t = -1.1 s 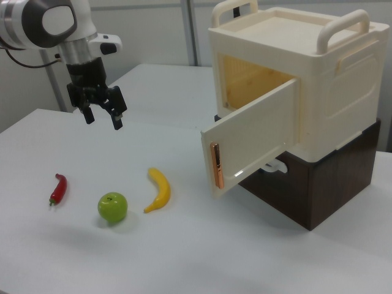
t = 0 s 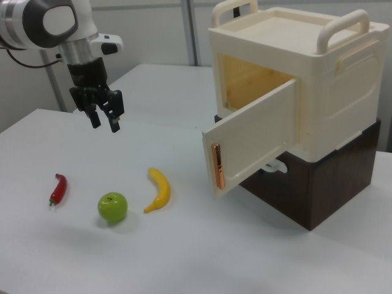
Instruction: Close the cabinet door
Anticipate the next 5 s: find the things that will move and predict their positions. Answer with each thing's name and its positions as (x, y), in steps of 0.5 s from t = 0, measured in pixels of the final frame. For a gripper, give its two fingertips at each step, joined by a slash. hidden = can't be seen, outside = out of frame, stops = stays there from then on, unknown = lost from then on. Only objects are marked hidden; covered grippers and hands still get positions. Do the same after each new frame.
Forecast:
cream cabinet door with copper handle: (254, 137) (254, 137) (254, 137) (254, 137) (254, 137) (254, 137) (252, 135) (246, 126) (240, 116) (247, 106) (257, 96)
gripper: (117, 130)/(98, 126) (108, 130)/(108, 130) (124, 121)/(123, 120) (158, 96)/(158, 96) (198, 86)/(198, 86) (232, 99)/(232, 99) (250, 120)/(249, 120) (241, 122)/(240, 122) (225, 110)/(225, 110) (219, 91)/(218, 91) (232, 80)/(231, 80)

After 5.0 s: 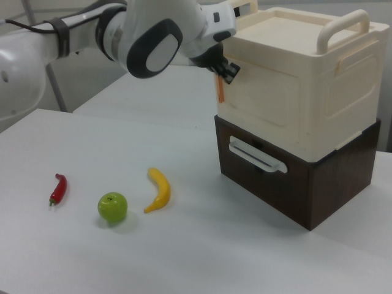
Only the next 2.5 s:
gripper: (231, 80)/(230, 80) (238, 77)/(238, 76) (231, 81)/(231, 81) (185, 107)/(184, 107) (138, 120)/(137, 120) (103, 126)/(102, 126)

